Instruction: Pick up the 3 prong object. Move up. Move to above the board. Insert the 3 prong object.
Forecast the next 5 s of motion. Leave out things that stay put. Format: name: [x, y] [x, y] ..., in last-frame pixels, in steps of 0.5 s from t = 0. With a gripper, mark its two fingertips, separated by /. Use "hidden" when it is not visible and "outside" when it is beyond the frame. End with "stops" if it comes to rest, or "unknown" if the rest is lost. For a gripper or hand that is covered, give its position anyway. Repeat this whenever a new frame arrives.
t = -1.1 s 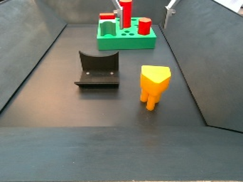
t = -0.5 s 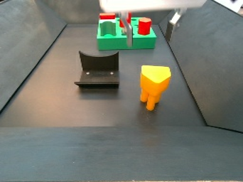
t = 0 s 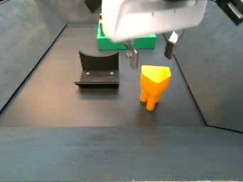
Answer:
orange three-prong object: [155, 85] [155, 85] [154, 85] [155, 84] [156, 80] [157, 76] [163, 65] [172, 48] [182, 26] [193, 6] hidden
gripper: [136, 66]/[165, 58] [139, 80]/[166, 69] [143, 91]/[167, 78] [151, 88]/[162, 82] [151, 89]/[162, 83] [151, 86]/[163, 80] [155, 71]/[167, 65] [164, 54]/[179, 49] [177, 26]/[194, 21] outside outside

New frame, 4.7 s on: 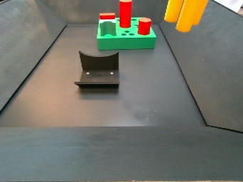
orange three-prong object: [197, 0] hidden hidden hidden hidden hidden [128, 1] [128, 8] [127, 16] [125, 18] [125, 18]
gripper: outside outside outside outside outside outside outside [124, 6]/[134, 7] [122, 14]/[132, 14] [121, 16]/[130, 17] [120, 16]/[130, 17]

